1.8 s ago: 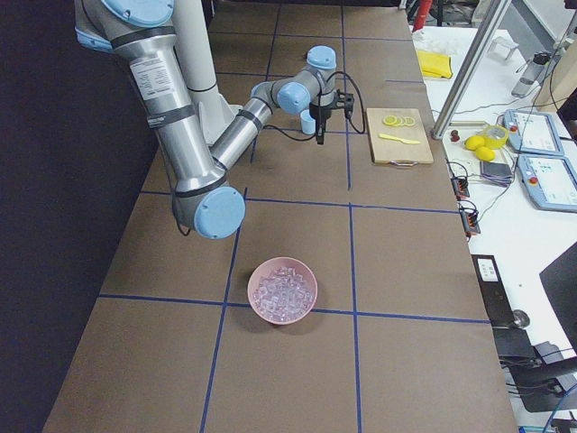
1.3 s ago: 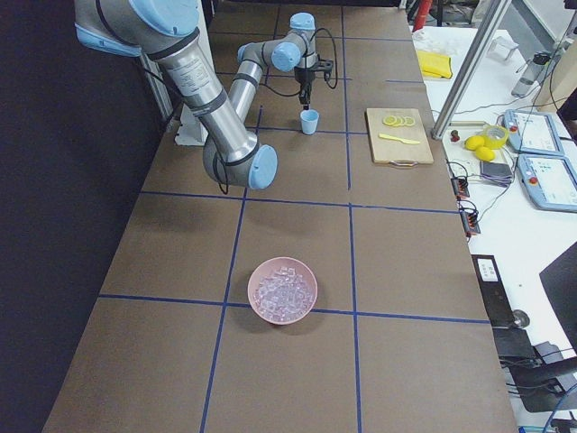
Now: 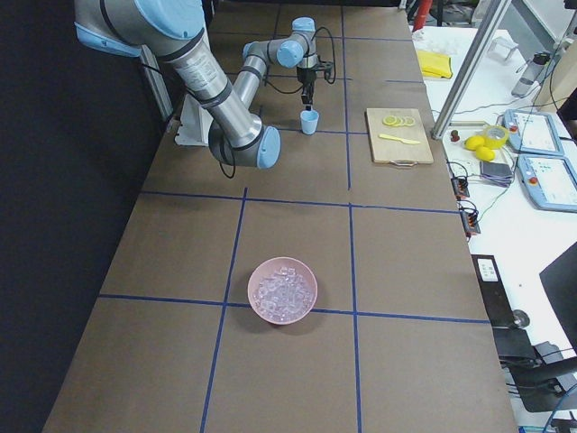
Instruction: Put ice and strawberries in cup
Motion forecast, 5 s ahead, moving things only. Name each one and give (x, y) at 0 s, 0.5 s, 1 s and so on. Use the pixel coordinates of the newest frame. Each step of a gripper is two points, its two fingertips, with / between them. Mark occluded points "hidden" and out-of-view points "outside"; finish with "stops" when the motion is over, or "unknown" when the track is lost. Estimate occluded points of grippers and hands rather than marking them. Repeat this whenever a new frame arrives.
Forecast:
left gripper: (308, 109)/(308, 106) (317, 111)/(317, 107) (325, 113)/(325, 109) (360, 144)/(361, 140) (371, 207)/(378, 203) (340, 285)/(347, 281) (319, 320)/(323, 315) (313, 324)/(315, 319) (306, 328)/(307, 322) stops
right gripper: outside outside outside outside outside outside outside outside (322, 29)/(322, 25) (317, 40)/(317, 36) (312, 53)/(312, 50)

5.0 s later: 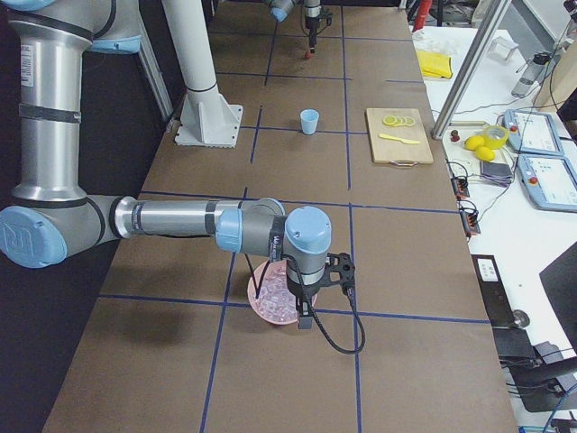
red strawberry: (307, 56) (307, 56) (307, 56) (307, 56) (307, 55) (310, 51) (313, 49) (317, 47) (316, 65) (315, 84) (315, 92)
right gripper: (312, 53)/(312, 50) (309, 56)/(309, 53) (308, 58)/(308, 55) (307, 59)/(307, 56) (307, 57)/(307, 55) (310, 54)/(310, 50) (313, 51)/(313, 48) (317, 50)/(317, 46) (316, 68)/(316, 65) (315, 86)/(315, 83) (315, 95)/(315, 91)

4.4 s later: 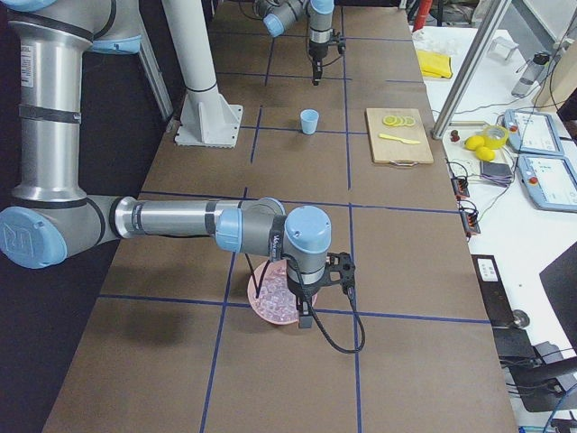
red strawberry: (316, 82) (315, 90) (314, 99) (313, 107) hidden hidden hidden hidden hidden hidden hidden
right gripper: (316, 85)/(316, 81) (315, 93)/(315, 90) (314, 102)/(314, 98) (313, 110)/(313, 106) (323, 83)/(323, 79) (335, 45)/(335, 41) (344, 15)/(344, 12) outside outside outside outside

